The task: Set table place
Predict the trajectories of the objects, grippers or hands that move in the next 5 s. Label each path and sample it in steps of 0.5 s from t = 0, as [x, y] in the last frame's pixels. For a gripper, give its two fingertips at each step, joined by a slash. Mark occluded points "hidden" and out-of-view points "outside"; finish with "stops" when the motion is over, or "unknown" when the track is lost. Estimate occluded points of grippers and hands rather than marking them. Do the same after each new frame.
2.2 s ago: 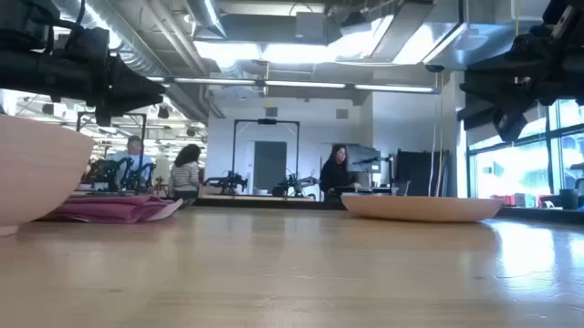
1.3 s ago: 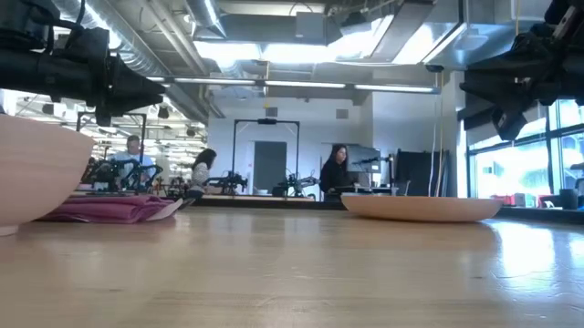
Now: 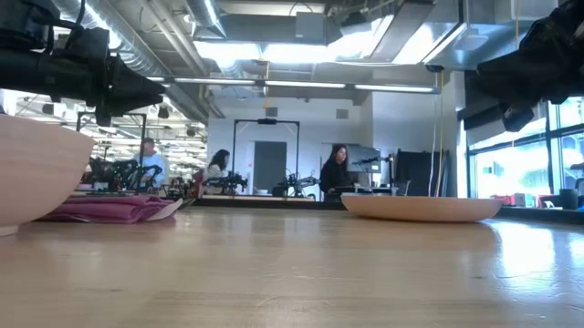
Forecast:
robot's left gripper: [163, 99]/[165, 91] [163, 98]/[165, 91] [163, 98]/[165, 90] [162, 90]/[164, 81] [154, 100]/[157, 96] [143, 89]/[148, 86] [143, 87]/[148, 85] [143, 83]/[148, 81] [143, 80]/[148, 77] [154, 43]/[156, 38] [170, 19]/[171, 13]
robot's right gripper: [477, 70]/[469, 84] [475, 66]/[468, 83] [467, 43]/[461, 61] [462, 54]/[457, 72] [459, 57]/[454, 74] [452, 64]/[450, 79] [452, 71]/[455, 81] [452, 55]/[450, 69] [448, 60]/[446, 84] outside/[443, 18] [412, 67]/[415, 78]

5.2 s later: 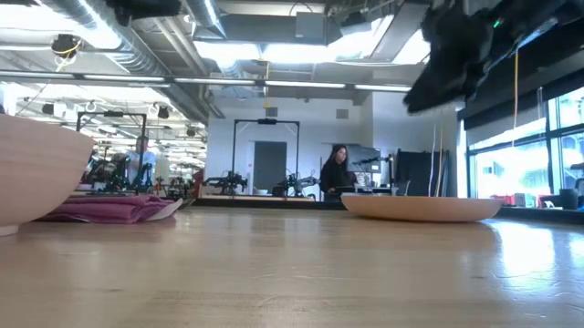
shallow peach plate: [422, 208] [422, 208] [422, 208] [378, 182] [335, 157] [296, 173] [302, 198] [310, 206] stops
robot's left gripper: [182, 11]/[184, 5] [188, 9]/[190, 3] [188, 13]/[189, 8] [187, 13]/[189, 8] [179, 22]/[183, 20] [179, 20]/[183, 18] [186, 15]/[190, 11] [206, 38]/[210, 35] [207, 31]/[210, 28] [212, 24]/[214, 17] [170, 48]/[162, 39]
robot's right gripper: [402, 106]/[406, 115] [394, 168]/[399, 174] [399, 211]/[404, 212] [396, 210]/[396, 209] [319, 116]/[319, 116] [304, 180]/[304, 180] [311, 213]/[311, 212] [312, 217]/[311, 215] [308, 221]/[308, 216] [273, 177]/[278, 177] [256, 102]/[262, 112]

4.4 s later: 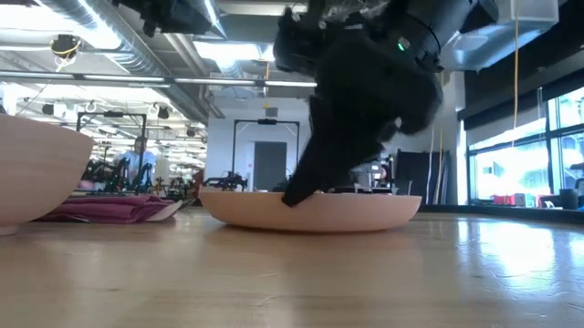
peach bowl: [29, 172] [29, 172] [29, 172] [29, 172] [29, 172] [29, 172] [29, 172] [45, 170] [72, 168] [99, 165] [172, 128]
robot's left gripper: [209, 29]/[212, 24] [178, 34]/[171, 21] [152, 73]/[140, 66] [147, 135]/[136, 129] [86, 113]/[63, 102] [96, 126]/[74, 120] [92, 145]/[70, 140] [95, 161]/[76, 158] [108, 166]/[97, 163] [134, 160]/[133, 160] [178, 114]/[178, 114]
robot's right gripper: [285, 199]/[288, 197] [252, 99]/[259, 109] [265, 122]/[270, 126] [312, 161]/[313, 154] [315, 163]/[317, 155] [315, 161]/[318, 155] [317, 159]/[321, 154] [317, 159]/[321, 154] [341, 164]/[343, 158] [373, 36]/[368, 44] outside

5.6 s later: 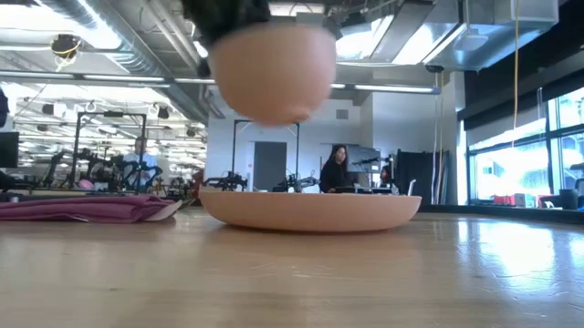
peach bowl: [273, 74] [288, 122] [304, 169] [308, 174] stops
robot's left gripper: [261, 92]/[261, 92] [289, 159]/[289, 159] [286, 170]/[286, 169] [286, 174]/[287, 174] [287, 174]/[293, 170] [302, 150]/[310, 144] [308, 77]/[315, 69] [307, 69]/[311, 63] [294, 75]/[298, 71] [287, 77]/[290, 73] [286, 78]/[290, 74]
robot's right gripper: outside outside [483, 14]/[486, 22] [483, 14]/[486, 22] [484, 15]/[487, 23] [484, 15]/[487, 23] [509, 21]/[510, 34] outside outside outside outside

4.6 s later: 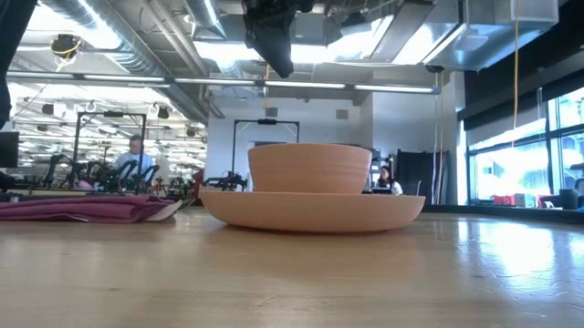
wooden fork: hidden hidden hidden [568, 169] [527, 177] [504, 223] [497, 224] stops
robot's left gripper: [287, 78]/[290, 73] [286, 78]/[289, 74] [285, 78]/[289, 74] [285, 79]/[288, 76] [278, 81]/[281, 78] [271, 83]/[274, 80] [267, 84]/[269, 81] [261, 85]/[263, 83] [251, 86]/[253, 84] [255, 82]/[258, 79] [265, 77]/[268, 74]
robot's right gripper: outside outside outside outside [521, 183]/[523, 182] [468, 228]/[472, 226] [441, 192]/[446, 188] [429, 179]/[430, 178] [437, 149]/[437, 148] [446, 181]/[446, 181] [427, 203]/[427, 203]

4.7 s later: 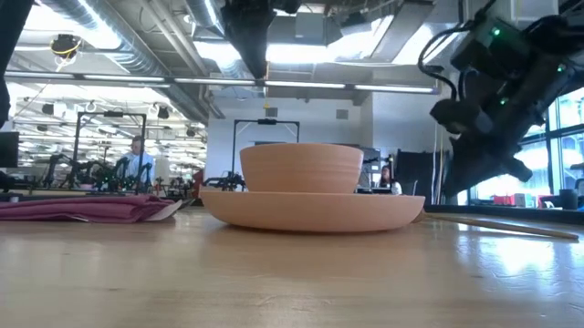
wooden fork: [493, 225] [494, 225] [495, 225] [496, 226] [497, 227] [497, 228] [465, 229] [443, 230] stops
robot's left gripper: [260, 79]/[262, 76] [266, 77]/[269, 74] [266, 77]/[269, 74] [266, 77]/[268, 74] [266, 77]/[269, 74] [266, 76]/[269, 74] [266, 76]/[269, 74] [261, 74]/[264, 72] [180, 30]/[183, 24] [96, 85]/[105, 85] [100, 152]/[109, 150]
robot's right gripper: [441, 195]/[442, 195] [421, 211]/[421, 211] [414, 208]/[414, 208] [446, 211]/[446, 211] [455, 201]/[455, 201] [527, 224]/[527, 224] [505, 226]/[505, 226] [458, 185]/[458, 185] [411, 14]/[411, 16] outside outside

